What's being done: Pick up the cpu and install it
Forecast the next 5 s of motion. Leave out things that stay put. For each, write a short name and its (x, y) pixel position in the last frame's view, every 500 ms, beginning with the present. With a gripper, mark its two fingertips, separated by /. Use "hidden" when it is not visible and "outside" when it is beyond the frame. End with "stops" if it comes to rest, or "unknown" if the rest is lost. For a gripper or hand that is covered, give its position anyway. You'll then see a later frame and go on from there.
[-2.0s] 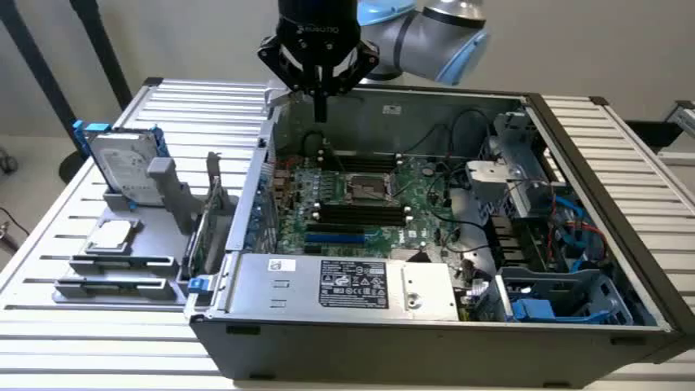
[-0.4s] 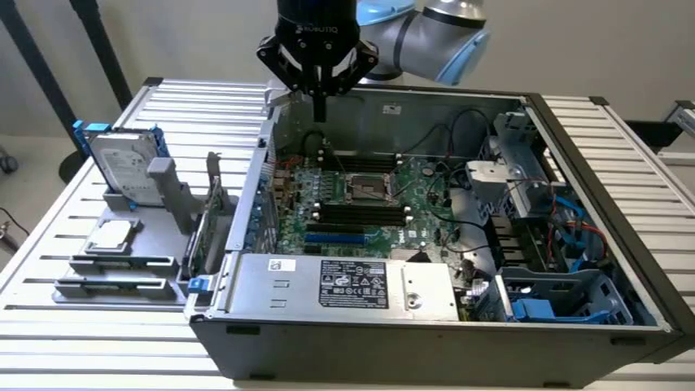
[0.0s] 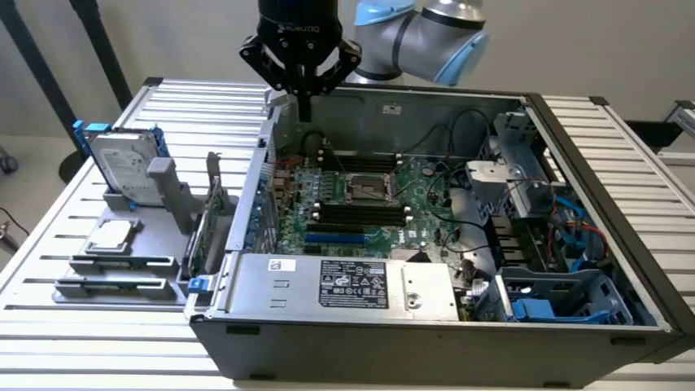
gripper: (308, 118)/(308, 118) (290, 118)/(289, 118) (271, 118)/(271, 118) (253, 118)/(252, 118) (234, 118)/(234, 118) (216, 118)/(215, 118) (197, 118)/(197, 118) (178, 119)/(178, 119) (160, 120)/(160, 120) (142, 122)/(141, 122) (124, 124)/(123, 124)

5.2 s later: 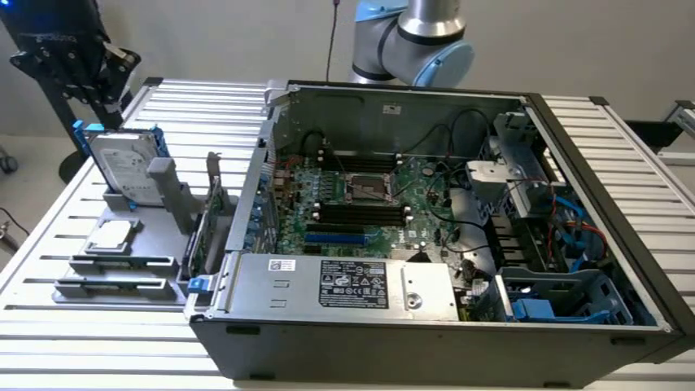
gripper: (117, 126)/(117, 126) (100, 129)/(100, 129) (84, 133)/(83, 133) (71, 135)/(70, 135) (71, 135)/(70, 135) (71, 135)/(70, 135) (71, 135)/(70, 135) (78, 135)/(63, 135) (86, 135)/(53, 133) (91, 137)/(49, 134) (94, 143)/(52, 140)

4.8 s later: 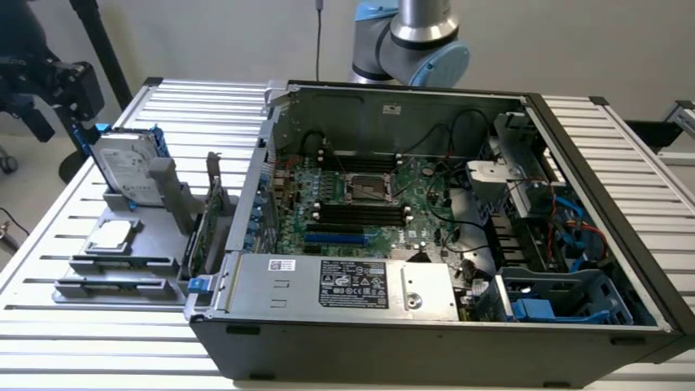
gripper: (93, 140)/(50, 138) (96, 147)/(53, 145) (98, 153)/(55, 151) (100, 158)/(57, 157) (103, 164)/(60, 163) (107, 169)/(64, 169) (109, 173)/(65, 174) (111, 178)/(68, 179) (115, 183)/(72, 184) (117, 188)/(76, 189) (118, 194)/(77, 196)

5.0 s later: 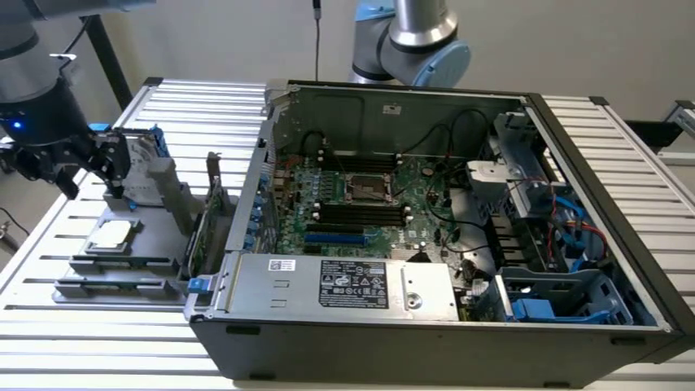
gripper: (118, 194)/(77, 196) (119, 202)/(78, 203) (120, 209)/(79, 210) (121, 216)/(81, 217) (123, 222)/(83, 223) (126, 226)/(86, 226) (128, 230)/(89, 230) (130, 233)/(92, 233) stops

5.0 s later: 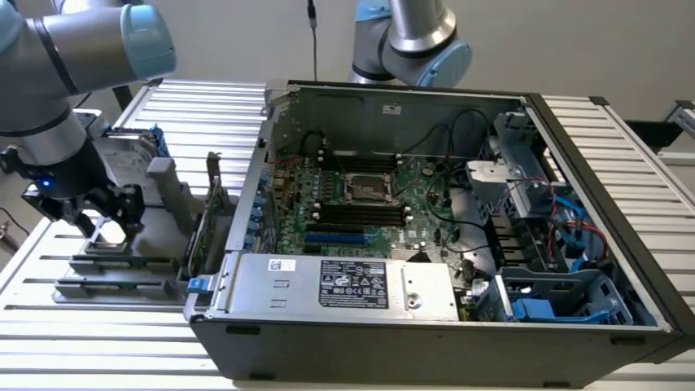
silver square CPU: (112, 234) (112, 234) (112, 234) (112, 234) (112, 234) (112, 234) (112, 234) (111, 233) (110, 230) (104, 221) (99, 212)
gripper: (131, 234)/(93, 234) (132, 235)/(94, 234) (132, 236)/(94, 235) (133, 236)/(95, 235) (133, 236)/(96, 235) (133, 236)/(97, 236) (130, 237)/(100, 236) (130, 237)/(100, 236) (129, 235)/(99, 235) (126, 230)/(94, 229) (123, 221)/(90, 220)

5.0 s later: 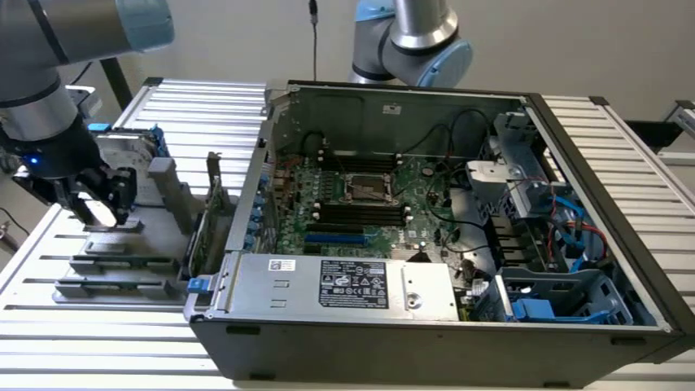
silver square CPU: (99, 212) (96, 201) (95, 190) (96, 180) (101, 169) (106, 157) (111, 146) (120, 135) (137, 131) (157, 130) (176, 129)
gripper: (123, 221)/(90, 220) (120, 211)/(86, 210) (119, 201)/(84, 200) (118, 190)/(82, 188) (118, 178)/(81, 176) (124, 165)/(85, 163) (134, 152)/(94, 149) (143, 141)/(102, 138) (161, 138)/(119, 134) (180, 136)/(138, 133) (199, 135)/(158, 131)

